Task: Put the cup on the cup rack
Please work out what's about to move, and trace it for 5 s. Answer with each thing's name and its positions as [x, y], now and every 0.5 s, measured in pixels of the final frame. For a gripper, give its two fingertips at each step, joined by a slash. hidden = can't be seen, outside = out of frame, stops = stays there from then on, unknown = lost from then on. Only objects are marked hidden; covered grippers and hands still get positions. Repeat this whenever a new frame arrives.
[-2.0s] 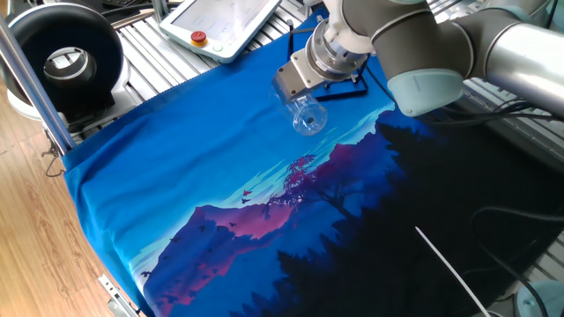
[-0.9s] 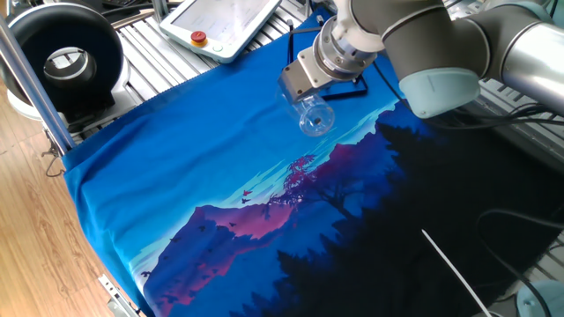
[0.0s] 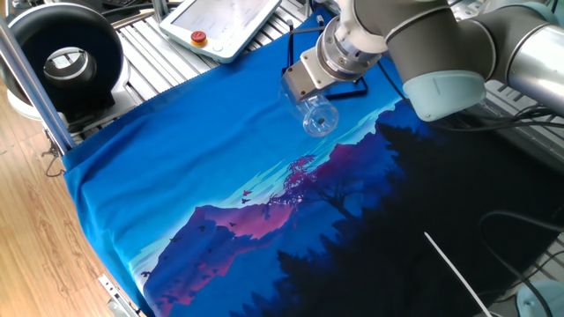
clear cup with handle: [309, 109] [311, 118] [327, 163] [364, 233] [362, 237] stops
robot gripper: [313, 98]/[318, 94] [311, 100]/[320, 94] [306, 104]/[327, 92] [307, 105]/[329, 92] [308, 114]/[326, 103] [308, 122]/[318, 114] [306, 130]/[311, 125] [309, 137]/[314, 131] [317, 156]/[323, 151] [329, 184]/[334, 179] [336, 217]/[341, 213]

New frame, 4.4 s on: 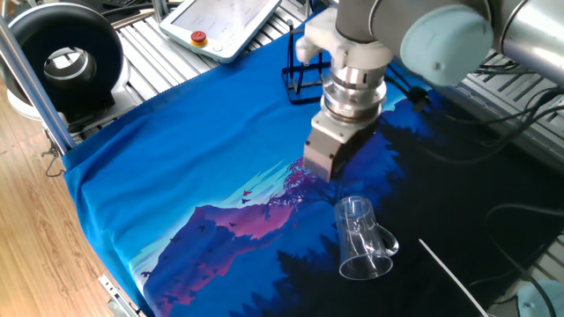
clear cup with handle: [362, 238] [362, 238] [362, 238] [362, 238] [364, 241] [373, 254] [373, 254] [373, 254] [373, 253] [373, 253] [375, 244]
robot gripper: [328, 178]/[333, 173] [335, 211]/[340, 206] [343, 229]/[349, 225] [352, 238]/[357, 234] [363, 257]/[369, 253] [364, 268]/[371, 263] [368, 278]/[377, 272] [373, 289]/[383, 282] [374, 295]/[385, 287] [365, 293]/[376, 284] [364, 274]/[373, 267]

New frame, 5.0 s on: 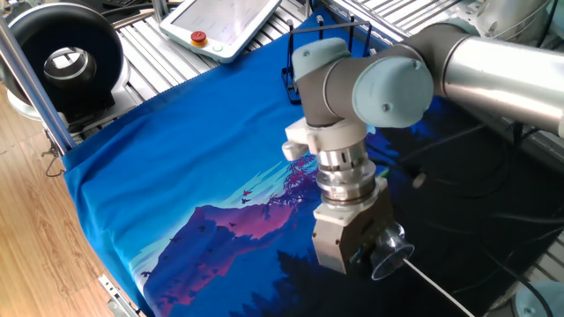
clear cup with handle: [375, 244] [378, 241] [378, 241] [382, 237] [386, 232] [390, 227] stops
robot gripper: [364, 274]/[373, 267] [368, 246]/[375, 240] [360, 235]/[367, 231] [362, 226]/[368, 222] [363, 217]/[369, 213] [364, 208]/[370, 203] [365, 194]/[371, 189] [362, 229]/[368, 224] [383, 257]/[389, 252] [392, 257]/[398, 251] [396, 249]/[402, 244]

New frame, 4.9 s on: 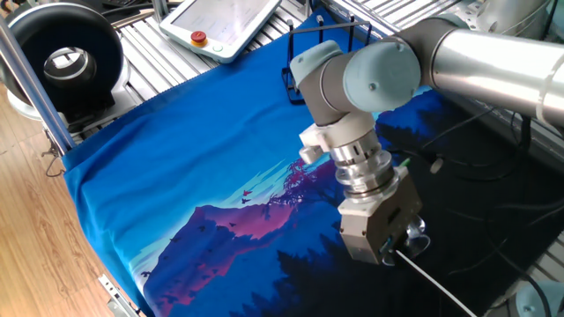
clear cup with handle: [393, 225] [391, 218] [390, 214] [390, 214] [390, 210] [386, 193] [380, 168] [376, 153] [372, 144] [369, 137] [369, 137]
robot gripper: [397, 254]/[404, 249] [390, 228]/[396, 223] [384, 213]/[390, 209] [390, 232]/[396, 228] [396, 242]/[403, 237] [395, 223]/[401, 217] [387, 192]/[393, 186] [381, 177]/[387, 172] [374, 177]/[381, 172] [373, 173]/[379, 168] [384, 151]/[389, 146]

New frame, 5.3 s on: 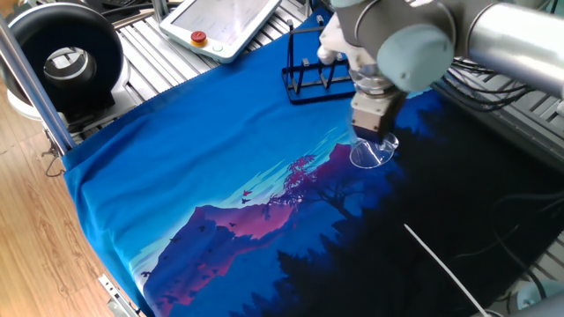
robot gripper: [381, 139]/[386, 134] [365, 135]/[370, 129] [361, 141]/[367, 135] [358, 147]/[363, 141] [370, 148]/[375, 143] [380, 147]/[386, 141] [382, 144]/[387, 138] [381, 145]/[386, 140] [380, 146]/[385, 141] [378, 148]/[383, 143] [372, 151]/[377, 146]

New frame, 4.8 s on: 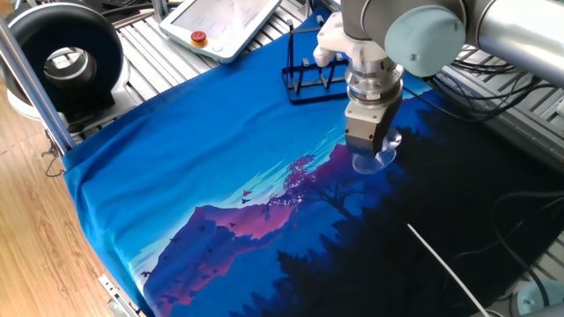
robot gripper: [373, 150]/[378, 144] [371, 154]/[377, 149] [370, 154]/[375, 149] [365, 148]/[370, 143] [368, 148]/[374, 143] [372, 151]/[377, 145] [381, 145]/[386, 140] [383, 145]/[389, 140] [386, 146]/[392, 141] [390, 146]/[395, 140] [392, 146]/[397, 141]

